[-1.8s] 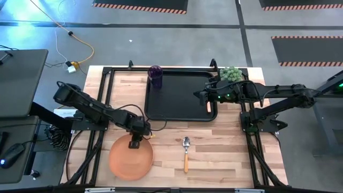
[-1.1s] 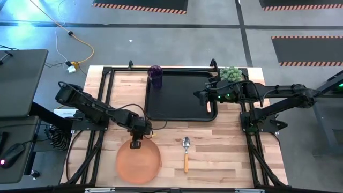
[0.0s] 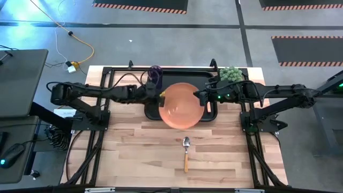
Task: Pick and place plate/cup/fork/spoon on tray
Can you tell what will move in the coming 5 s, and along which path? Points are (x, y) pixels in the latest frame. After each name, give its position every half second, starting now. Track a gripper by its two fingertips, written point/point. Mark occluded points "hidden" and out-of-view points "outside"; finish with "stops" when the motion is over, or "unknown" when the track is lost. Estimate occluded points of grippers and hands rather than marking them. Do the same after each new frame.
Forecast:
orange plate: (182, 106) (182, 101) (181, 101) (180, 98) stops

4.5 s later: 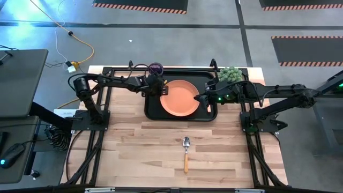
robot's left gripper: (162, 95)/(162, 94) (161, 94)/(162, 94) (161, 94)/(162, 94) (160, 93)/(163, 93) (157, 90)/(160, 91) (156, 81)/(158, 82) (155, 86)/(157, 88) (151, 85)/(152, 88) (149, 85)/(150, 87) (147, 89)/(148, 91) (147, 89)/(148, 92)
robot's right gripper: (194, 98)/(196, 97) (194, 98)/(196, 97) (194, 98)/(196, 97) (194, 98)/(196, 97) (194, 98)/(196, 97) (195, 107)/(196, 106) (193, 111)/(194, 111) (189, 107)/(189, 106) (178, 120)/(179, 119) (176, 141)/(179, 140) (184, 151)/(186, 150)

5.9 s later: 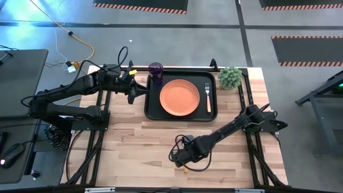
spoon with orange handle: (186, 155) (186, 155) (186, 155) (187, 154) (186, 154) hidden hidden hidden (209, 102) (211, 94) (206, 90)
robot's right gripper: (183, 157)/(187, 157) (184, 158)/(188, 158) (184, 158)/(188, 158) (186, 157)/(186, 157) (184, 156)/(184, 156) (181, 156)/(181, 156) (181, 147)/(181, 147) (195, 129)/(195, 129) (213, 104)/(213, 104) (208, 97)/(209, 97) (204, 89)/(204, 89)

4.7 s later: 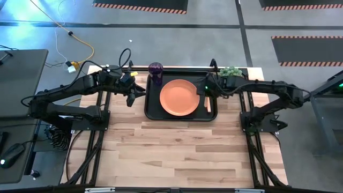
spoon with orange handle: (208, 91) (205, 89) (203, 95) stops
robot's left gripper: (145, 90)/(146, 94) (145, 89)/(146, 92) (145, 88)/(146, 91) (145, 88)/(146, 91) (145, 88)/(146, 91) (145, 88)/(146, 91) (145, 88)/(146, 91) (145, 88)/(146, 91) (145, 88)/(146, 91) (145, 88)/(146, 91) (132, 84)/(132, 88)
robot's right gripper: (206, 93)/(206, 93) (203, 91)/(203, 91) (201, 98)/(202, 98) (202, 99)/(202, 99) (201, 100)/(202, 100) (201, 101)/(202, 101) (201, 101)/(202, 101) (201, 100)/(203, 100) (201, 100)/(203, 100) (201, 97)/(203, 97) (186, 83)/(188, 83)

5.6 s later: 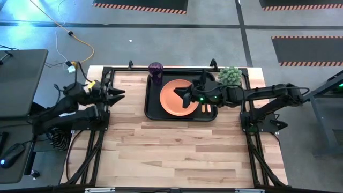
robot's left gripper: (125, 92)/(125, 95) (131, 98)/(130, 101) (134, 96)/(134, 99) stops
robot's right gripper: (174, 90)/(175, 89) (173, 90)/(174, 89) (183, 82)/(183, 81) (225, 78)/(225, 76) (234, 83)/(234, 81) (222, 101)/(222, 99) (218, 109)/(218, 107) (216, 117)/(215, 114) stops

